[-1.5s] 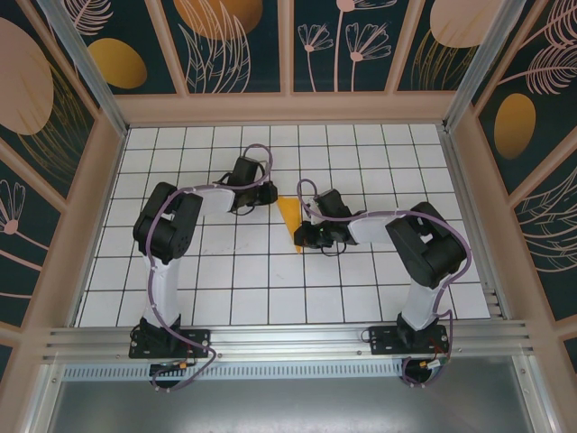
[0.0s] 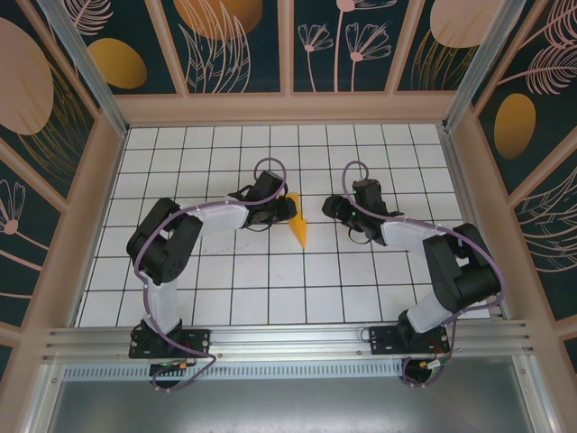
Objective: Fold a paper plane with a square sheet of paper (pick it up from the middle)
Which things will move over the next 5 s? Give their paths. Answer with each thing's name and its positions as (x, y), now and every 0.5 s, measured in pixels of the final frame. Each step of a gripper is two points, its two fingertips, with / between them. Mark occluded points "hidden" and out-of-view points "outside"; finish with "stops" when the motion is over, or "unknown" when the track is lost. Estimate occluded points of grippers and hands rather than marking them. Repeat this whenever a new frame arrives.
orange paper plane: (296, 216) (294, 210) (296, 206) (309, 210) (309, 218) (307, 218) (307, 218) (307, 217) (308, 217) (309, 215) (310, 212)
robot's left gripper: (282, 213)/(292, 210) (279, 220)/(280, 219) (285, 205)/(286, 205) (300, 213)/(301, 213) (299, 219)/(299, 218) (299, 219)/(299, 219) (299, 219)/(299, 218) (298, 218)/(299, 218) (298, 218)/(299, 218) (290, 211)/(298, 208) (253, 199)/(270, 191)
robot's right gripper: (327, 206)/(345, 214) (328, 206)/(344, 215) (327, 201)/(343, 209) (320, 203)/(329, 207) (309, 215)/(319, 219) (306, 222)/(319, 226) (305, 230)/(319, 233) (307, 233)/(320, 236) (305, 234)/(315, 236) (310, 228)/(311, 228) (314, 220)/(315, 220)

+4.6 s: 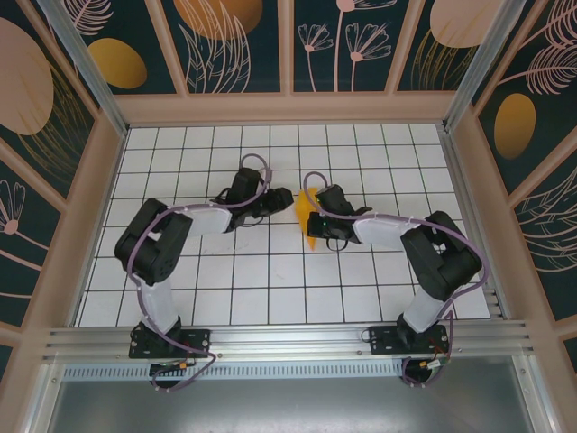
orange paper plane: (309, 215) (310, 211) (310, 208) (307, 195) (304, 185) stops
robot's left gripper: (283, 203)/(292, 199) (249, 203)/(268, 195) (244, 206)/(266, 196) (232, 211)/(258, 199) (228, 214)/(254, 202) (219, 199)/(245, 186) (160, 199)/(190, 182) (136, 218)/(167, 201) (142, 211)/(174, 201) (150, 205)/(182, 198) (154, 198)/(186, 193)
robot's right gripper: (311, 227)/(312, 227) (314, 221)/(316, 221) (313, 220)/(314, 220) (308, 203)/(308, 203) (302, 194)/(306, 194) (302, 166)/(321, 168) (384, 166)/(414, 181) (418, 203)/(444, 222) (403, 192)/(433, 202) (393, 193)/(423, 199) (392, 192)/(423, 198)

